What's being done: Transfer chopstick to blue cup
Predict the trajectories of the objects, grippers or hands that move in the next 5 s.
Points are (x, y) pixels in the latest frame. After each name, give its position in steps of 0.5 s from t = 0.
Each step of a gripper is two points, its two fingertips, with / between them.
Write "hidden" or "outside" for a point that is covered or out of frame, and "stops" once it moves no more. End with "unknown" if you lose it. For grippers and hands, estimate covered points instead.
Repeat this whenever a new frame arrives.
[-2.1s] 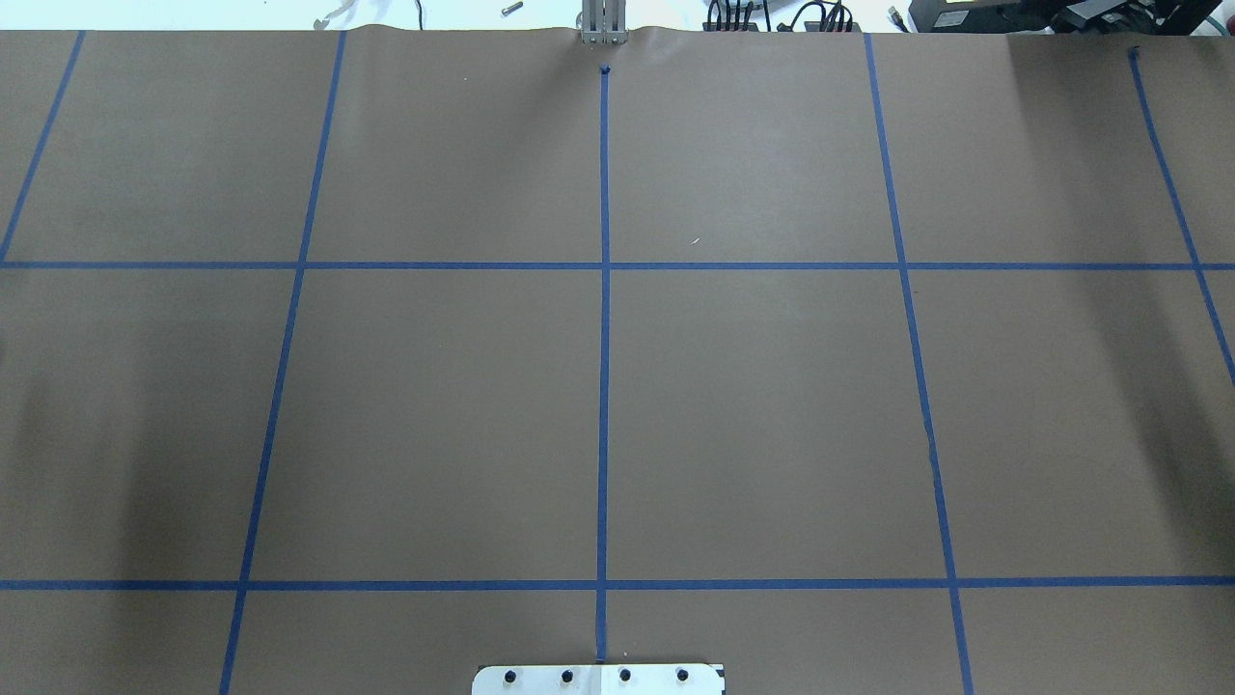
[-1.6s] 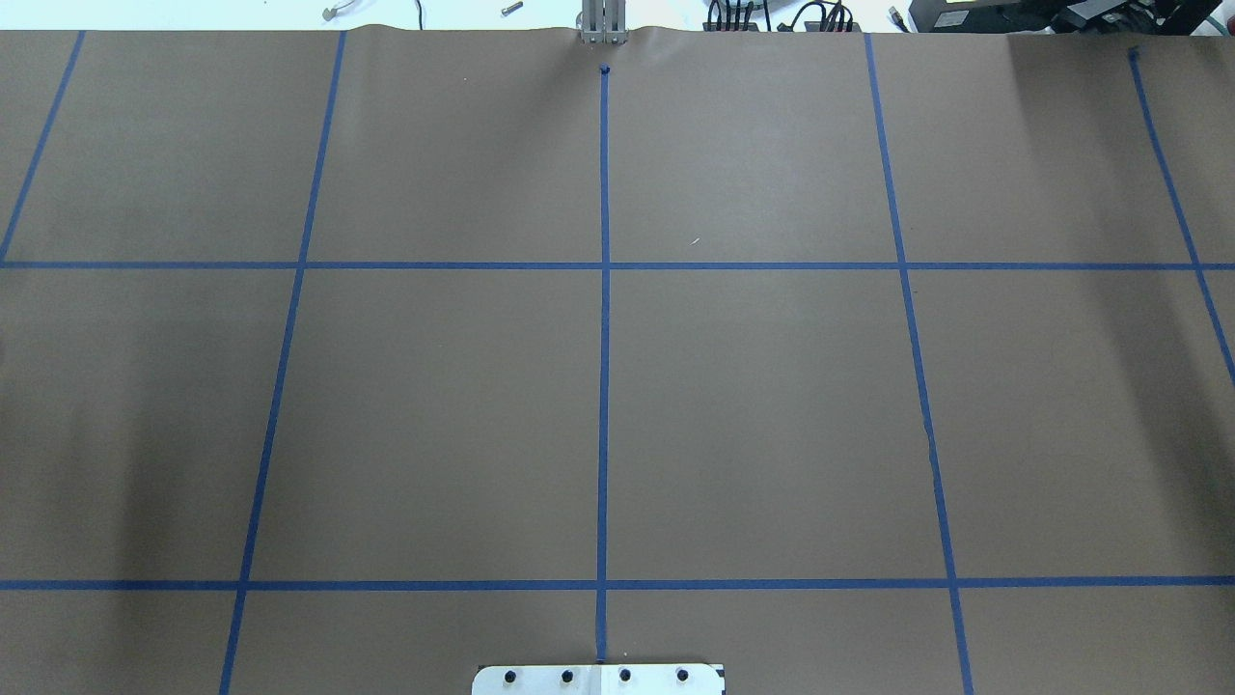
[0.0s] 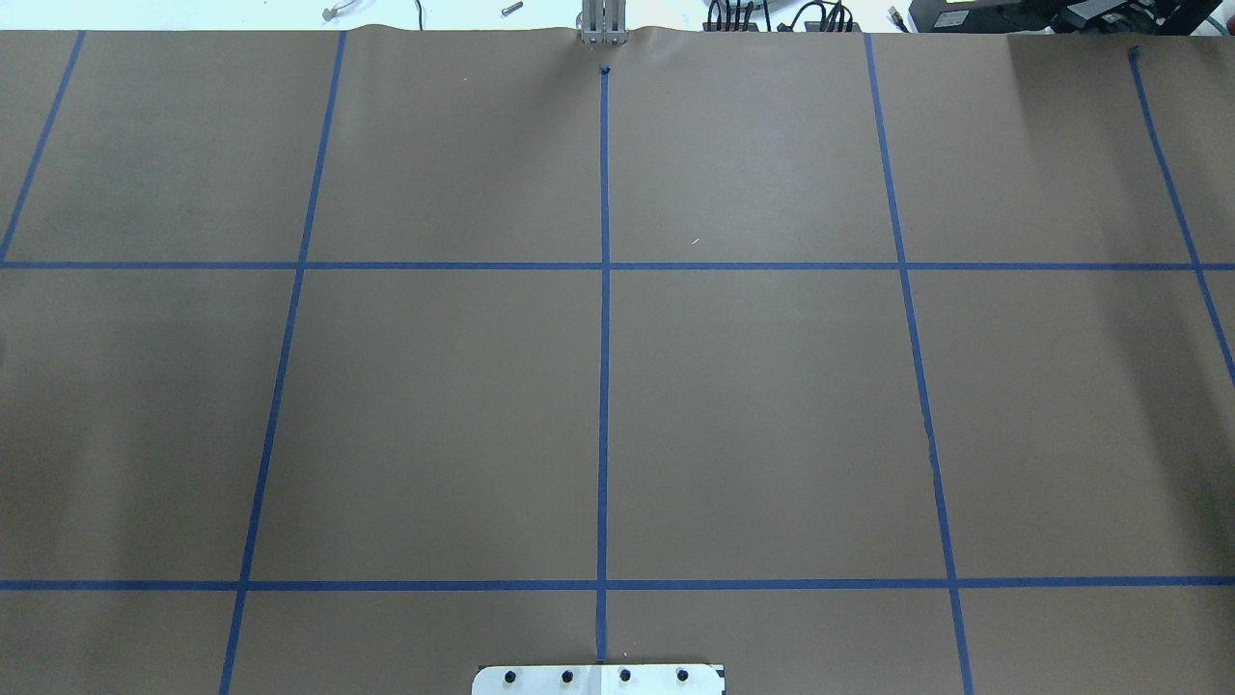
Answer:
blue cup: hidden hidden hidden hidden hidden hidden hidden (54, 218) (304, 241) (533, 241) (602, 255)
robot's left gripper: outside outside outside outside outside outside outside outside (287, 252)/(291, 251) (501, 243)/(504, 242) (567, 256)/(571, 256)

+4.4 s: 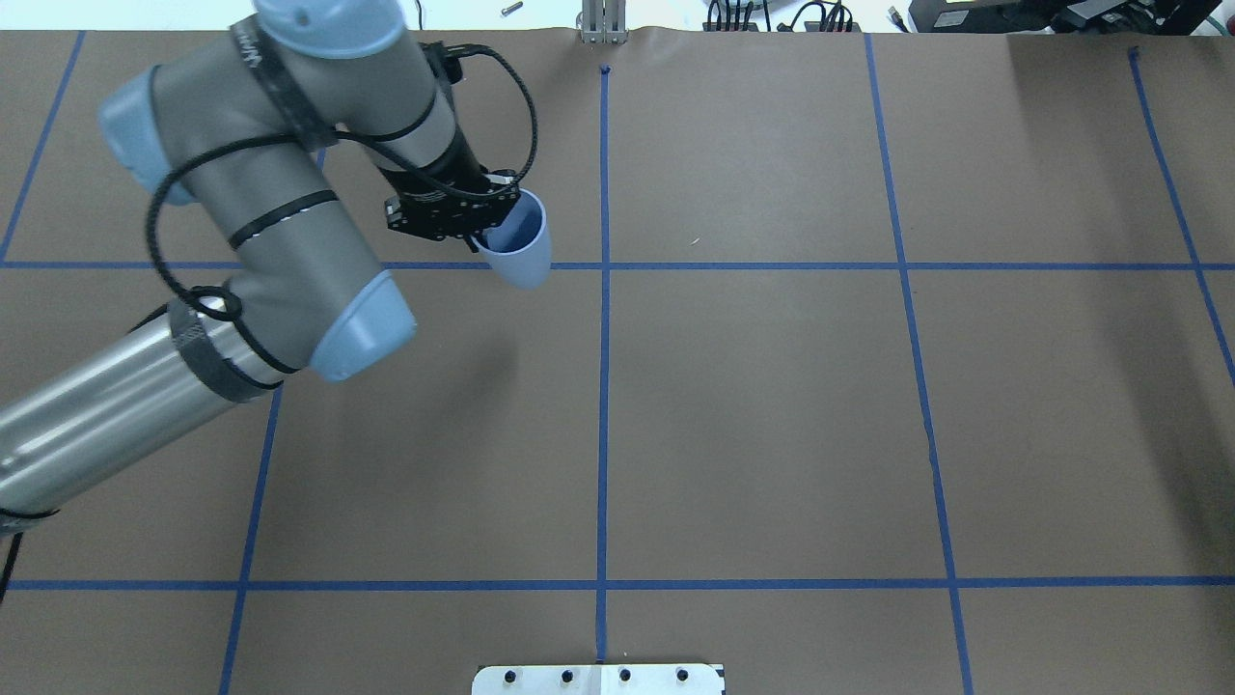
blue cup: (513, 237) (592, 251) (599, 266) (602, 284) stops
robot's left gripper: (466, 247)/(470, 246) (562, 253)/(566, 252) (564, 271)/(567, 270) (567, 284)/(570, 284) (567, 293)/(586, 290) (516, 262)/(594, 250) (338, 236)/(425, 234) (112, 180)/(200, 192) (47, 164)/(134, 182) stops

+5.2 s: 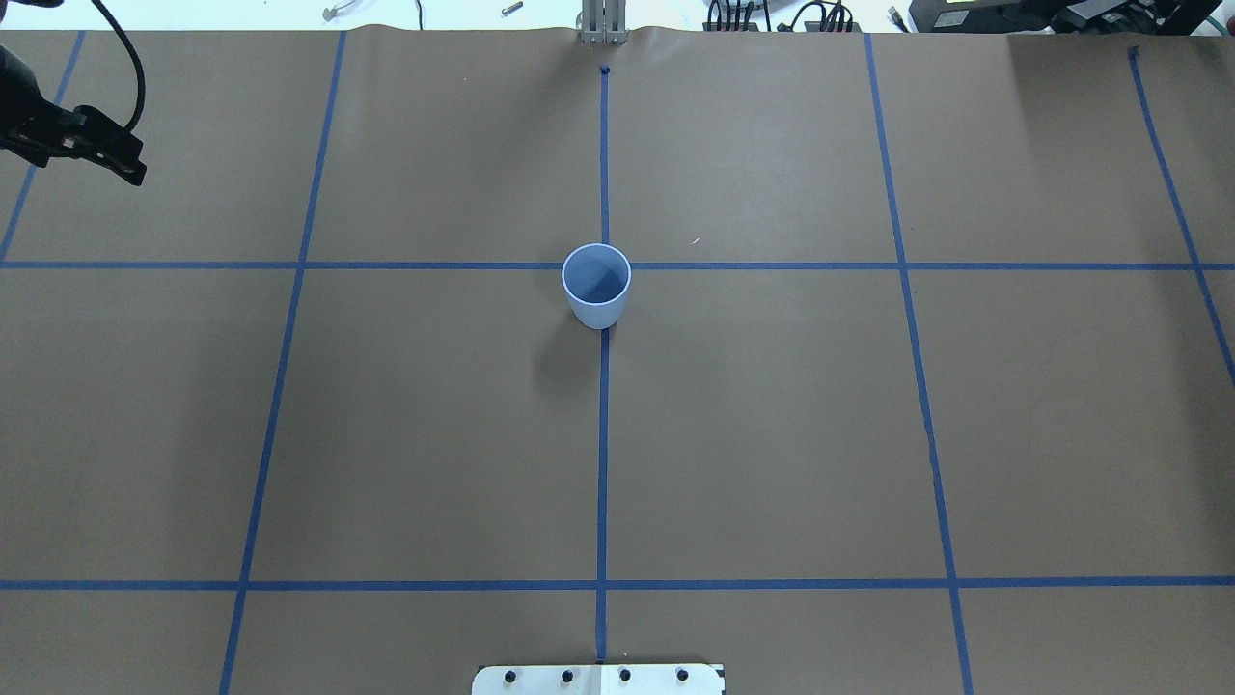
pink chopstick: hidden hidden hidden hidden hidden (1110, 100) (895, 107) (791, 130) (721, 157) (651, 185) (625, 204)
robot's left gripper: (48, 160)/(136, 178) (52, 159)/(141, 175) (54, 160)/(143, 173) (43, 160)/(132, 176) outside/(34, 163) outside outside/(1, 200) outside/(6, 204) stops
robot's right gripper: outside outside outside outside outside outside (905, 8)/(915, 11) (724, 18)/(733, 22) (625, 68)/(634, 71) (643, 107)/(652, 110) (634, 142)/(643, 145)

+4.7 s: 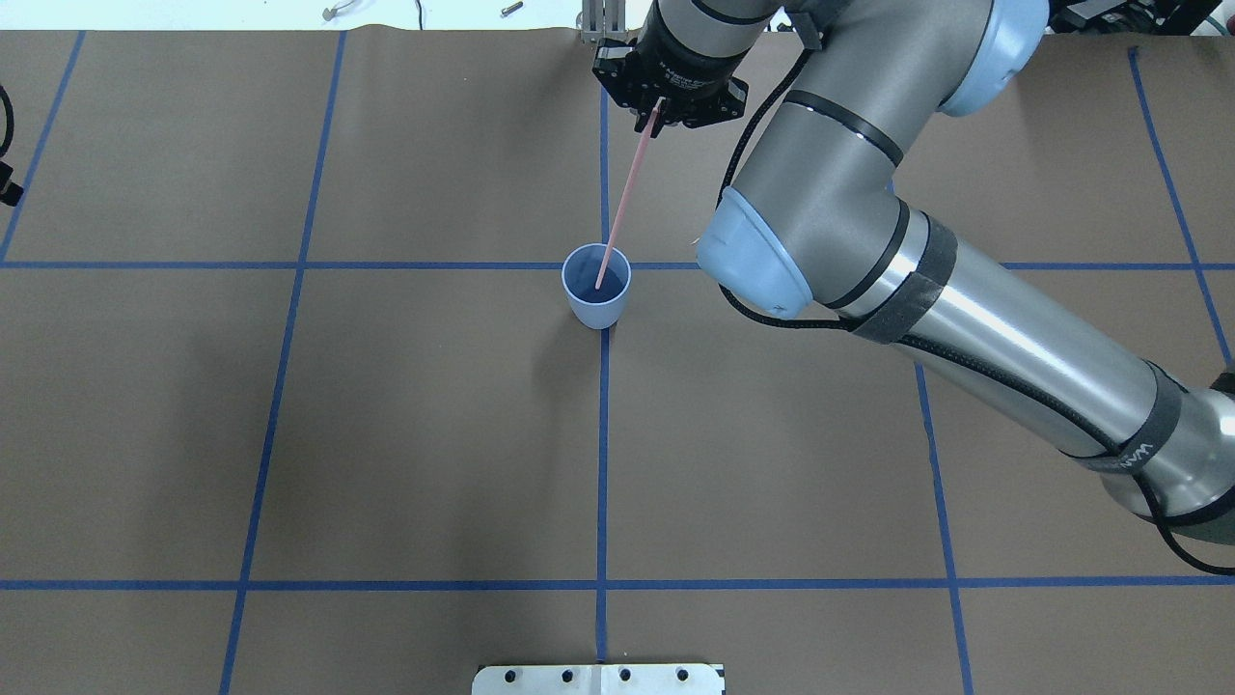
pink chopstick: (629, 193) (623, 210) (618, 226) (622, 234) stops
robot's left gripper: outside/(12, 199) outside/(12, 199) outside/(12, 198) outside/(13, 197) outside/(13, 197) outside/(13, 197) outside/(6, 207) outside outside outside outside
robot's right gripper: (643, 119)/(652, 121) (633, 150)/(642, 152) (628, 162)/(636, 164) (610, 158)/(660, 169) (750, 107)/(836, 130) (996, 134)/(1082, 138) (1171, 181)/outside outside outside outside outside

